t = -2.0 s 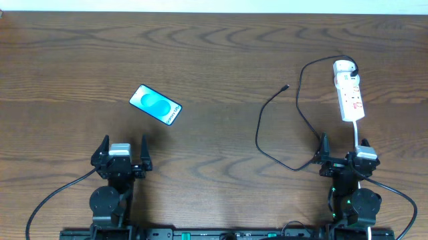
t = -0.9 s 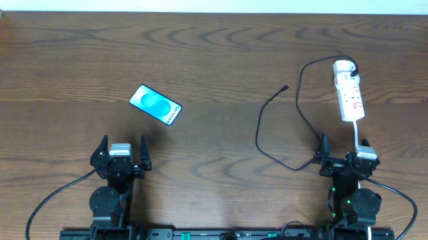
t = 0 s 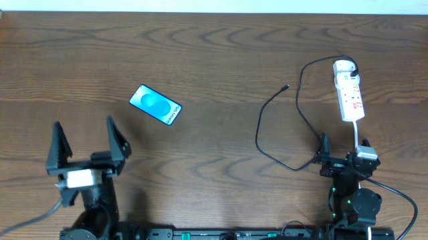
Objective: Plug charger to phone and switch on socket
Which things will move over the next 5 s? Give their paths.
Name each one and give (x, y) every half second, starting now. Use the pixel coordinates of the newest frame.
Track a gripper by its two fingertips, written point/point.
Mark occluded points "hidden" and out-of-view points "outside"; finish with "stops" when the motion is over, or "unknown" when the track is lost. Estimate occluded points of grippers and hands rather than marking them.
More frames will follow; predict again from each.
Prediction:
robot's left gripper: (59, 121)/(107, 116) (62, 57)/(108, 52) (111, 80)/(145, 75) (122, 94)/(147, 75) (123, 94)/(142, 71) (130, 104)/(150, 79) (133, 106)/(151, 81) (141, 115)/(158, 92) (148, 117)/(165, 95) (148, 118)/(164, 95) (148, 115)/(161, 96)

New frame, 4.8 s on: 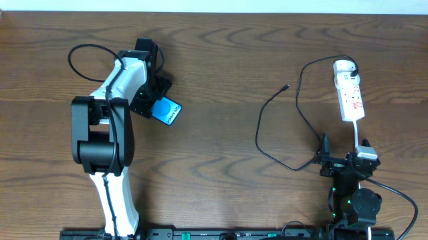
blue-screen smartphone: (156, 105) (155, 106) (160, 110) (168, 116) (179, 118) (189, 120) (199, 119) (209, 119) (213, 120) stops
robot's left gripper: (148, 116)/(162, 95) (148, 115)/(159, 99) (152, 118)/(165, 103) (160, 123)/(176, 109) (173, 123)/(189, 109) (184, 123)/(198, 108) (194, 127)/(206, 110) (208, 124)/(217, 104) stops

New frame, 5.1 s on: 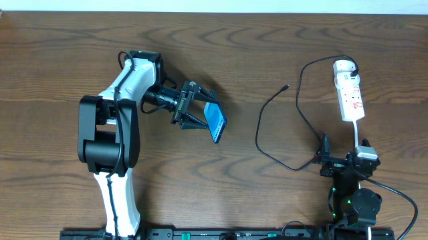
blue-screen smartphone: (214, 119) (214, 119) (214, 119) (214, 119) (214, 119) (214, 119) (214, 119) (214, 119) (216, 116) (225, 108) (234, 101)
robot's left gripper: (210, 125)/(219, 105) (210, 125)/(219, 105) (210, 125)/(219, 105) (210, 125)/(219, 105) (211, 125)/(219, 104) (211, 125)/(219, 104) (211, 125)/(219, 104) (211, 125)/(219, 104) (210, 124)/(218, 104) (200, 121)/(209, 92) (168, 118)/(187, 107)
robot's right gripper: (325, 134)/(361, 141) (324, 134)/(360, 140) (311, 134)/(324, 139) (311, 133)/(326, 135) (290, 111)/(313, 114) (210, 122)/(241, 119) (210, 122)/(228, 124) (208, 117)/(220, 119) (213, 118)/(214, 118) (222, 116)/(223, 116) (245, 104)/(245, 104)

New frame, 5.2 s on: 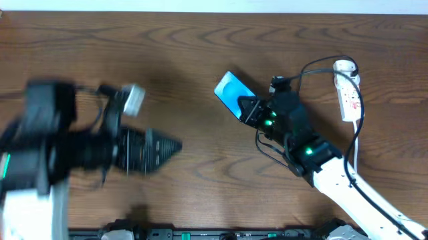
blue-screen smartphone: (238, 97) (238, 99) (238, 100) (230, 106) (217, 116) (210, 120) (207, 121) (204, 121) (203, 120) (202, 114) (201, 107)
robot's left gripper: (154, 134)/(181, 141) (98, 184)/(137, 177) (155, 123)/(161, 109) (201, 127)/(198, 108) (203, 120)/(196, 103) (201, 116)/(196, 104) (199, 113)/(197, 109) (198, 112)/(198, 111) (197, 112)/(197, 111) (185, 107)/(185, 106) (190, 71)/(190, 70)
robot's right gripper: (240, 98)/(240, 98) (247, 103)/(247, 103) (244, 105)/(244, 105) (238, 107)/(238, 107) (221, 120)/(221, 120) (212, 126)/(212, 126) (212, 125)/(212, 125) (210, 126)/(210, 126) (200, 136)/(203, 144) (205, 129)/(218, 138) (221, 132)/(236, 141)

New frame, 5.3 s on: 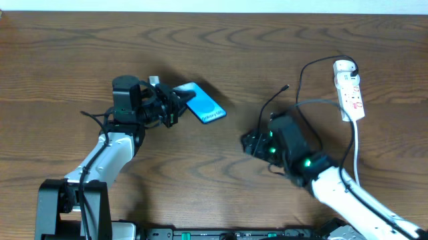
blue-screen smartphone: (200, 103) (201, 108) (203, 113) (203, 113) (203, 113) (203, 113) (203, 113) (203, 111) (204, 104) (206, 100) (209, 100)
black charger cable: (300, 113) (300, 113) (300, 113) (301, 114) (300, 121) (301, 121) (302, 121) (302, 123) (301, 130) (298, 133) (295, 133)
robot's left gripper: (195, 95)/(195, 94) (198, 103)/(199, 102) (199, 103)/(199, 102) (199, 103)/(199, 102) (199, 103)/(199, 102) (199, 103)/(199, 102) (199, 103)/(199, 102) (199, 100)/(199, 100) (201, 90)/(201, 90) (206, 91)/(207, 90) (208, 89)/(208, 89)
robot's right gripper: (241, 138)/(260, 146) (260, 99)/(281, 108) (262, 93)/(276, 102) (267, 97)/(267, 97) (240, 115)/(262, 114) (245, 111)/(261, 112) (257, 112)/(257, 112) (257, 112)/(257, 112) (266, 139)/(266, 139) (232, 155)/(232, 155) (227, 153)/(227, 153)

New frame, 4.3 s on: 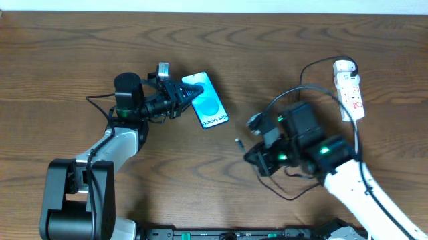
black charger cable: (300, 133) (297, 133) (293, 133) stops
robot's right gripper: (243, 158)/(243, 158) (230, 151)/(230, 151) (226, 155)/(226, 155) (227, 153)/(227, 153) (226, 151)/(226, 151) (225, 151)/(225, 151) (225, 151)/(225, 151) (227, 154)/(227, 154) (225, 151)/(225, 151) stops

